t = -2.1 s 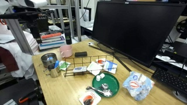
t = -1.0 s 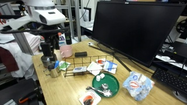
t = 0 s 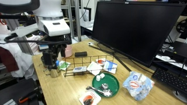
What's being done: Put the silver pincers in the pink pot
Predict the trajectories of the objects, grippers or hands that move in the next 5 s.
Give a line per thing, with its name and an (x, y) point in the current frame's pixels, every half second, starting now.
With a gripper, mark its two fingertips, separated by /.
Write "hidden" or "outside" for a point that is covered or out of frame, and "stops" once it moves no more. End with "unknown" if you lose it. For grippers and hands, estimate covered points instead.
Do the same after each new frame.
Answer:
gripper: (56, 68)/(63, 57) (63, 82)/(72, 70) (65, 84)/(74, 73) (67, 89)/(77, 77) (79, 91)/(87, 79) (82, 91)/(89, 80) (83, 92)/(90, 81) (88, 94)/(94, 83) (89, 95)/(95, 85) (91, 94)/(95, 86) (92, 92)/(95, 88)

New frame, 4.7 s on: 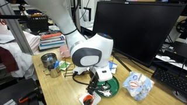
silver pincers: (100, 91) (101, 89) (101, 88) (101, 86) (100, 81) (97, 75) (92, 66) (79, 54) (64, 46) (51, 43) (51, 41)
gripper: (91, 94)/(95, 86) (94, 90)/(94, 89) (95, 89)/(96, 88) (96, 86)/(97, 85) (96, 80)/(96, 79) (96, 74)/(96, 73) (92, 65)/(92, 64) (77, 53)/(78, 52) (57, 46)/(58, 45) (47, 44)/(47, 43) (47, 44)/(47, 43)

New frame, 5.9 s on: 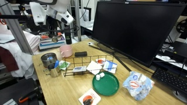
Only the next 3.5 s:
silver pincers: (52, 38) (57, 39) (60, 41) (63, 46) (64, 49) stops
gripper: (51, 37)/(51, 37) (54, 39)/(53, 39) (58, 41)/(58, 41) (60, 45)/(60, 44) (62, 48)/(61, 48) (63, 49)/(62, 47) (64, 49)/(63, 44) (64, 49)/(63, 44)

